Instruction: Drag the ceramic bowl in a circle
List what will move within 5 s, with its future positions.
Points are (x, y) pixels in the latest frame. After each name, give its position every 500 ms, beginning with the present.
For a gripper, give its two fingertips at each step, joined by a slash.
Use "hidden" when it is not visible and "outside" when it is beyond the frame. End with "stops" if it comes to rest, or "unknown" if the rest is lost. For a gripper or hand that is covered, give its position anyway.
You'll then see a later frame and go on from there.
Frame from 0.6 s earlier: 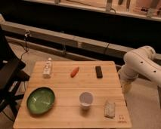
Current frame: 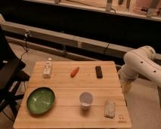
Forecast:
robot's right gripper: (124, 93)/(119, 75) (124, 93)/(119, 75) (124, 93)/(119, 75) (124, 93)/(119, 75) (122, 92)/(118, 74) (121, 91)/(116, 73) (119, 90)/(114, 73) (117, 90)/(112, 72) (114, 89)/(108, 72) (110, 88)/(103, 71) (105, 87)/(95, 71)

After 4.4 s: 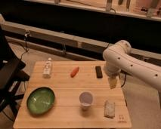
robot's right gripper: (112, 88)/(105, 71) (105, 87)/(95, 71) (100, 86)/(88, 71) (96, 85)/(82, 72) (89, 84)/(74, 73) (83, 83)/(67, 73) (77, 83)/(59, 75) (73, 82)/(55, 76) (72, 82)/(53, 78) (70, 82)/(51, 80) (68, 82)/(49, 81)

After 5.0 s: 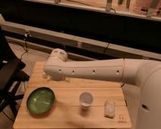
robot's right gripper: (68, 82)/(49, 81) (67, 82)/(48, 83) (66, 83)/(47, 85) (65, 84)/(46, 88) (63, 86)/(45, 90) (62, 87)/(44, 92) (61, 88)/(44, 93) stops

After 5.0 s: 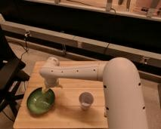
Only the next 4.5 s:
robot's right gripper: (61, 88)/(44, 93) (61, 88)/(45, 93) (62, 88)/(45, 93) (62, 88)/(46, 93) (63, 88)/(46, 92) (63, 88)/(47, 92) (63, 88)/(47, 92) stops

